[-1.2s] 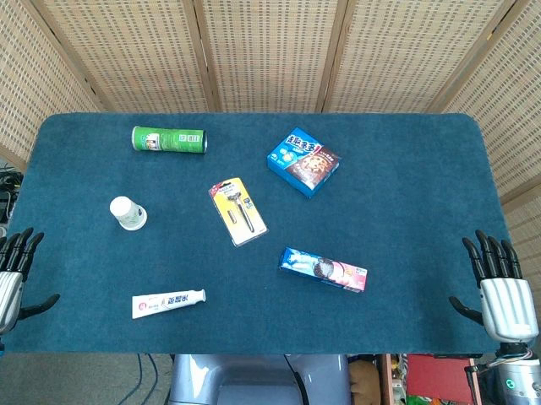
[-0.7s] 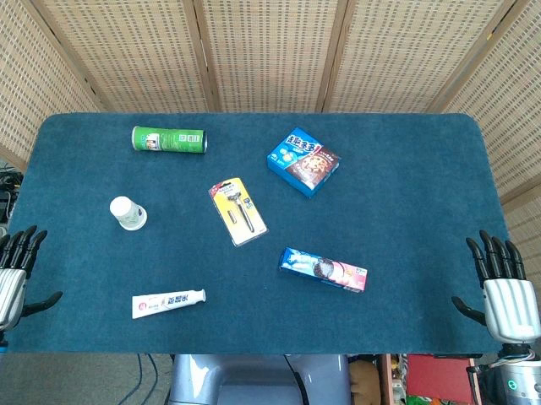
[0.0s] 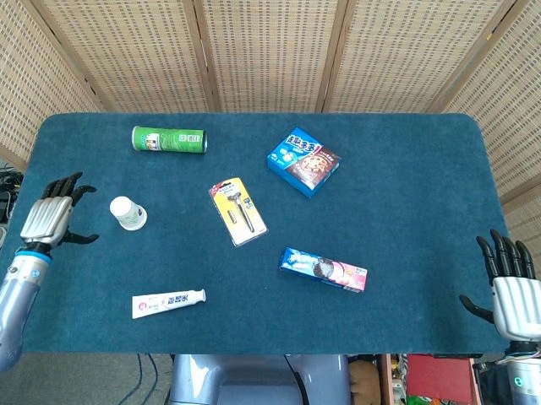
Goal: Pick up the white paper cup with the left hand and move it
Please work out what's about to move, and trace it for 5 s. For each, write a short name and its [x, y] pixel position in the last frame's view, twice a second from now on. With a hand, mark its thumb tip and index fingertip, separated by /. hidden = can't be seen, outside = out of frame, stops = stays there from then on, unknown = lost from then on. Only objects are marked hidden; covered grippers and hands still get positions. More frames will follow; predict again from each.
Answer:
white paper cup: [128, 213] [128, 213] [128, 213] [128, 213] [128, 213] [128, 213] [124, 205] [128, 204] [143, 212] [157, 214] [159, 215]
left robot hand: [98, 236]/[96, 190] [114, 227]/[112, 186] [115, 223]/[114, 188] [119, 220]/[118, 191] [122, 220]/[121, 193] [123, 219]/[121, 195] [119, 213]/[117, 189] [121, 213]/[121, 187] [137, 220]/[138, 195] [150, 220]/[150, 197] [152, 218]/[148, 174]

